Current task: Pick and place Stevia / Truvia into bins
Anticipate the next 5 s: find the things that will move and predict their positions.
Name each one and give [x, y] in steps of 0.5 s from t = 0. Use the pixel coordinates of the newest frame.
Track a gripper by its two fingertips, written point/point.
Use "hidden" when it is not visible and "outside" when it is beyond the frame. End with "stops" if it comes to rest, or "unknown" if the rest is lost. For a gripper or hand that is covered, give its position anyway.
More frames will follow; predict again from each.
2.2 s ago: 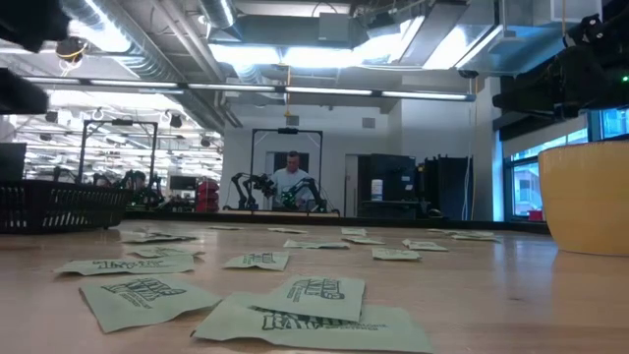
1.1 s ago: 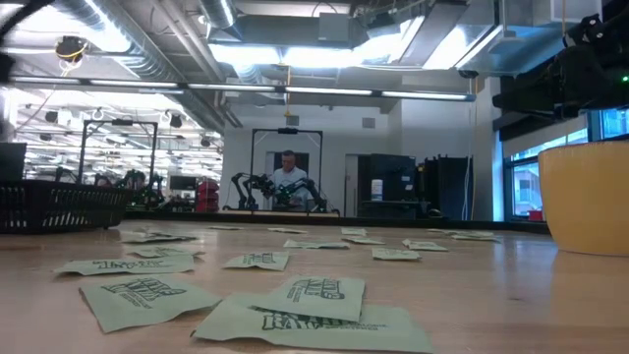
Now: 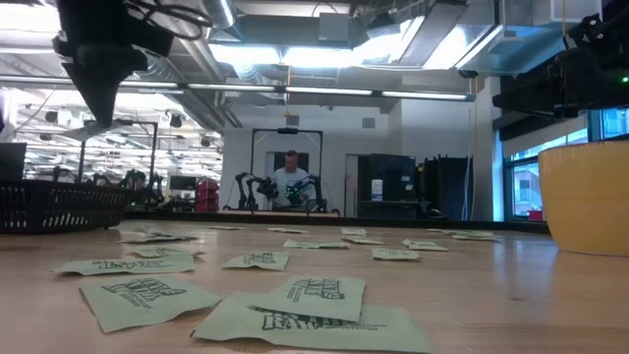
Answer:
robot's left gripper: [104, 124]/[104, 124] [104, 143]/[104, 143] [76, 183]/[76, 183] [81, 191]/[82, 193] [109, 176]/[112, 178] [204, 151]/[206, 150] [228, 179]/[229, 177] [235, 180]/[234, 179] stops

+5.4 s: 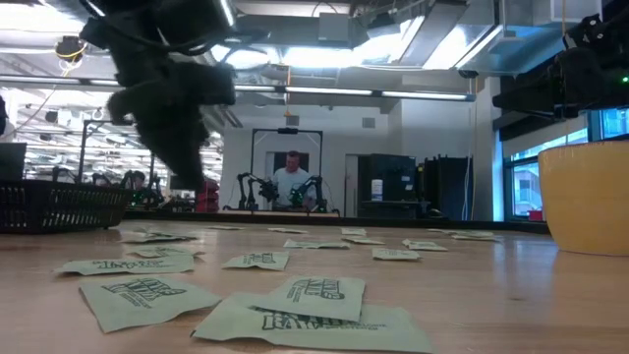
green stevia packet: [165, 234] [162, 231] [159, 228] [151, 223] [120, 207] [89, 192] [64, 179] hidden hidden hidden hidden
robot's left gripper: [200, 192]/[198, 192] [169, 237]/[166, 238] [163, 243]/[161, 243] [179, 213]/[179, 213] [148, 141]/[148, 141] [81, 168]/[81, 168] [73, 178]/[73, 178] [86, 171]/[87, 171] [109, 166]/[112, 167] [196, 167]/[191, 166] [182, 219]/[176, 219]

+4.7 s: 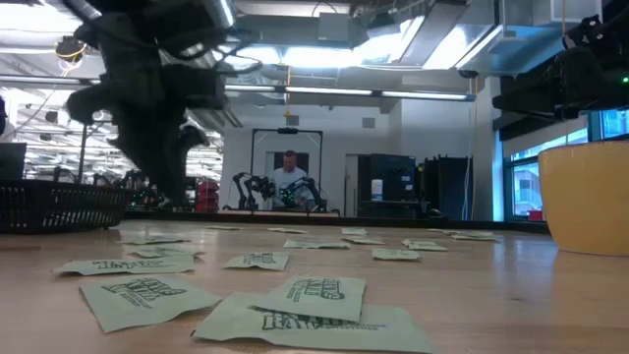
green stevia packet: [154, 240] [157, 240] [156, 233] [145, 205] [120, 176] [100, 174] hidden hidden hidden hidden hidden
robot's left gripper: [179, 200]/[173, 200] [178, 229]/[171, 230] [170, 246]/[169, 247] [176, 190]/[176, 190] [123, 168]/[124, 168] [86, 181]/[86, 181] [74, 188]/[76, 189] [134, 168]/[138, 168] [217, 140]/[213, 138] [192, 202]/[185, 202] [167, 244]/[155, 246]

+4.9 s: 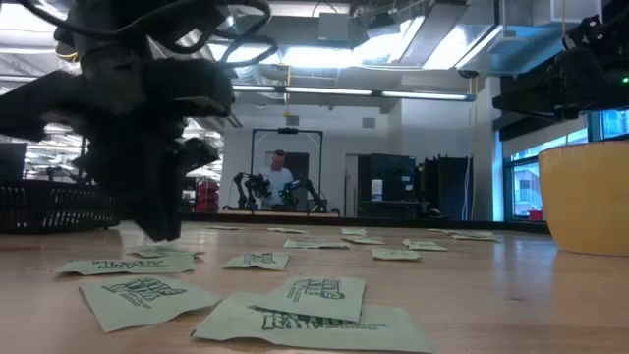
green stevia packet: [165, 252] [172, 252] [178, 218] [167, 153] [96, 175] [86, 181] hidden hidden hidden hidden hidden
robot's left gripper: [171, 236]/[160, 237] [164, 264]/[155, 266] [173, 210]/[173, 210] [154, 150]/[154, 150] [76, 169]/[77, 170] [70, 175]/[71, 175] [75, 173]/[79, 174] [189, 149]/[191, 149] [245, 129]/[239, 125] [211, 218]/[204, 218] [138, 223]/[122, 222]

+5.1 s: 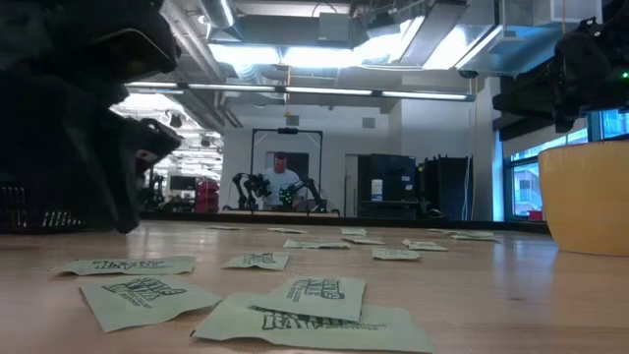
green stevia packet: [127, 265] [134, 266] [141, 266] [150, 225] [142, 159] [118, 153] hidden hidden hidden hidden hidden
robot's left gripper: [135, 221]/[120, 219] [136, 219]/[120, 219] [128, 289]/[119, 291] [166, 184]/[166, 184] [135, 146]/[135, 146] [91, 157]/[92, 157] [74, 167]/[74, 167] [67, 182]/[67, 182] [66, 183]/[69, 185] [128, 158]/[131, 160] [227, 158]/[230, 159]

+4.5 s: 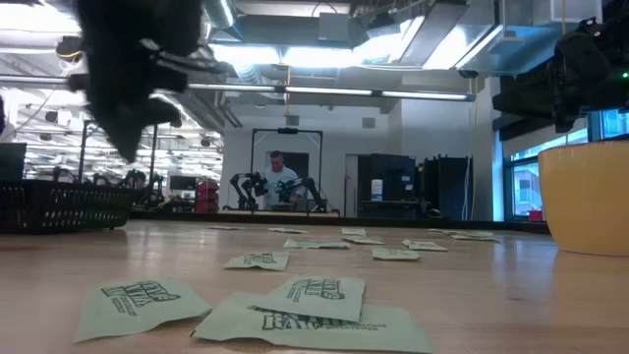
green stevia packet: [225, 228] [225, 228] [225, 228] [225, 228] [226, 228] [228, 205] [192, 170] [118, 164] [91, 181] hidden hidden
robot's left gripper: [128, 158]/[131, 160] [227, 158]/[230, 159] [247, 164]/[249, 164] [233, 215]/[235, 217] [231, 229]/[232, 230] [233, 218]/[233, 218] [201, 160]/[201, 160] [137, 157]/[137, 157] [88, 187]/[88, 187] [102, 181]/[105, 184] [233, 129]/[235, 127]

